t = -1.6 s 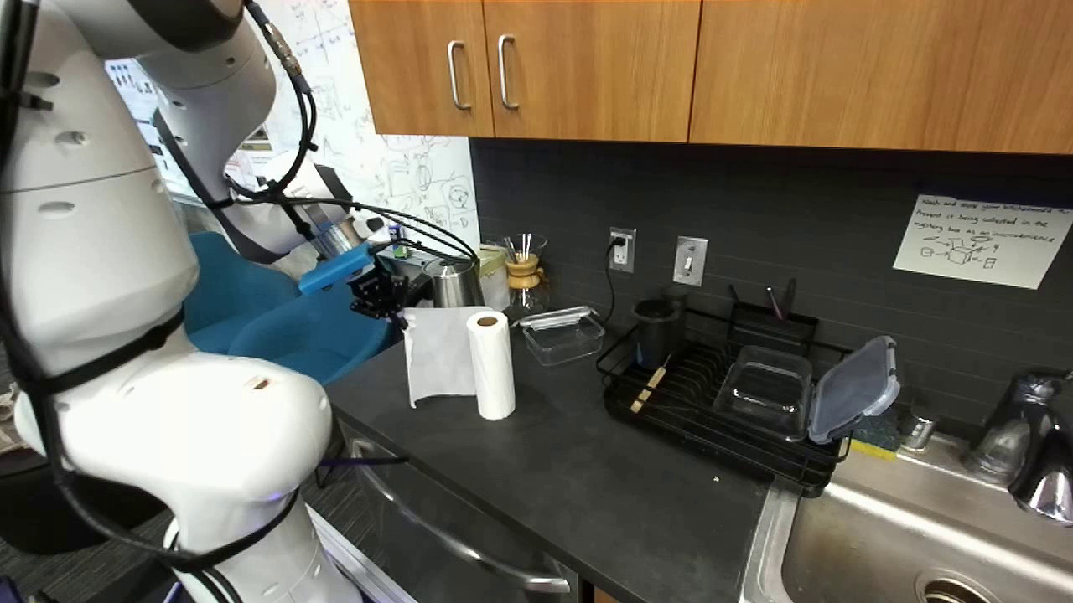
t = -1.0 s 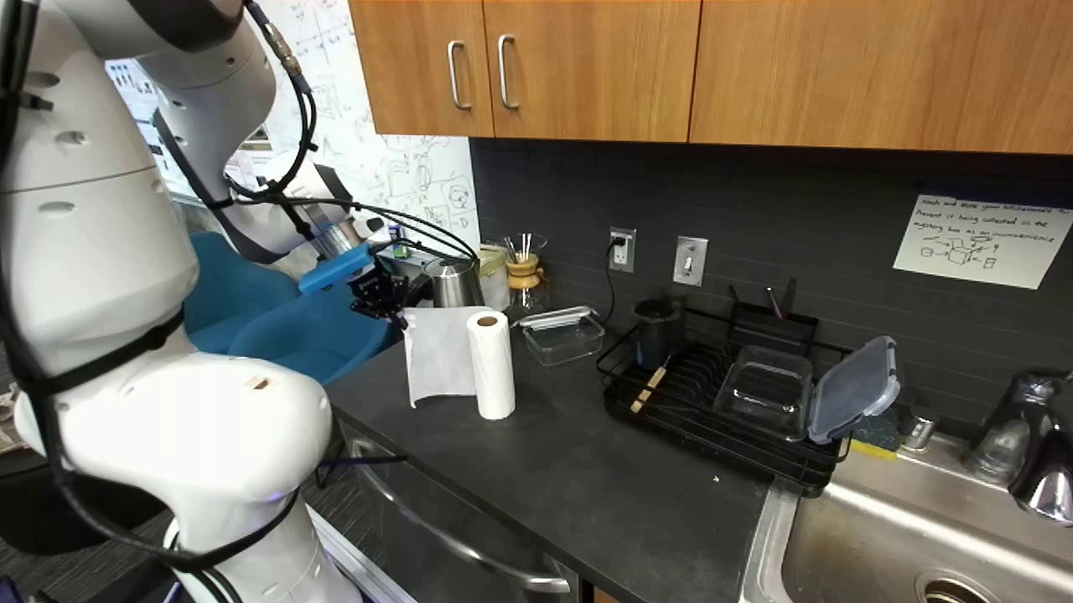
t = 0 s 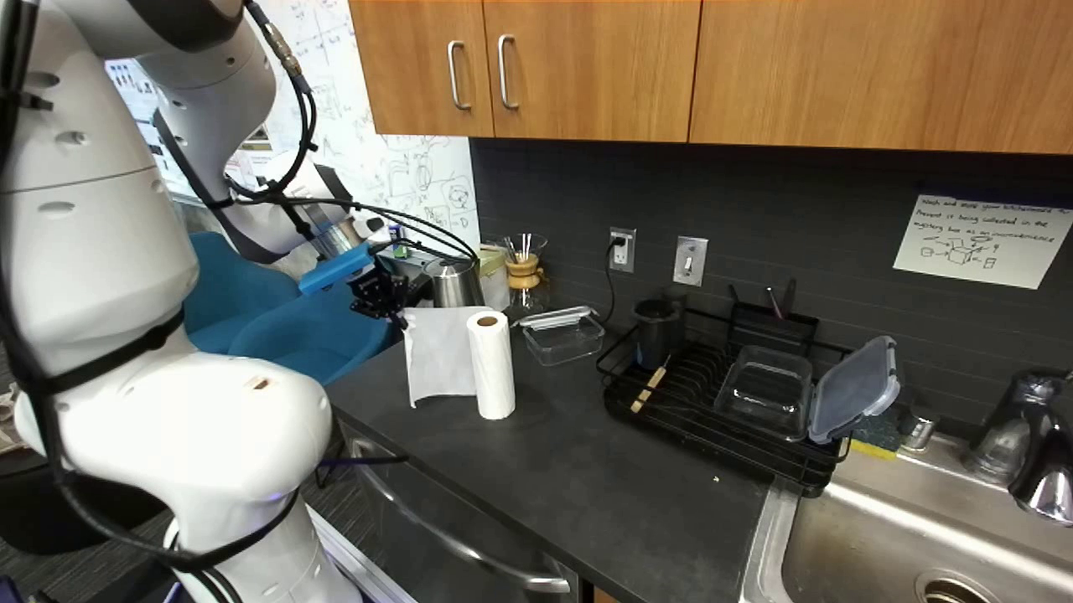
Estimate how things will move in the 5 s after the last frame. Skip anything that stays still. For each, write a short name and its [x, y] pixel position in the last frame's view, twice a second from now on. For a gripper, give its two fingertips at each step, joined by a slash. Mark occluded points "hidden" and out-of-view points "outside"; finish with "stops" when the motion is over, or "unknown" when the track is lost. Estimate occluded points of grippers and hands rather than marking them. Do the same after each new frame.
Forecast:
white paper towel roll: [461, 358] [461, 358] [461, 358] [461, 358] [457, 356] [451, 357] [448, 357] [439, 354] stops
gripper: [405, 328]/[404, 328] [405, 328]/[404, 328] [405, 328]/[404, 328] [405, 328]/[404, 328] [397, 325]/[397, 325] [387, 327]/[387, 327] [383, 330]/[383, 330] [364, 331]/[363, 331] stops

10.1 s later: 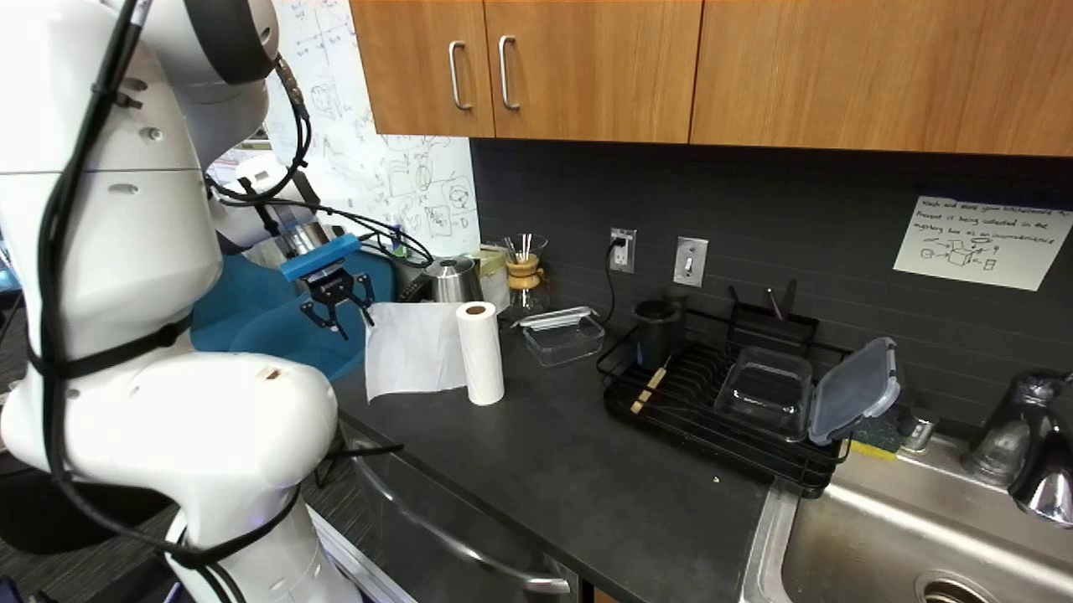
gripper: [372, 324]/[348, 337] [376, 320]/[342, 338] [383, 321]/[344, 343] [396, 322]/[356, 345] [400, 320]/[359, 344] [411, 332]/[368, 350] [431, 328]/[388, 338] [443, 324]/[400, 330] [460, 320]/[416, 321] [469, 320]/[425, 318] [473, 321]/[429, 318]

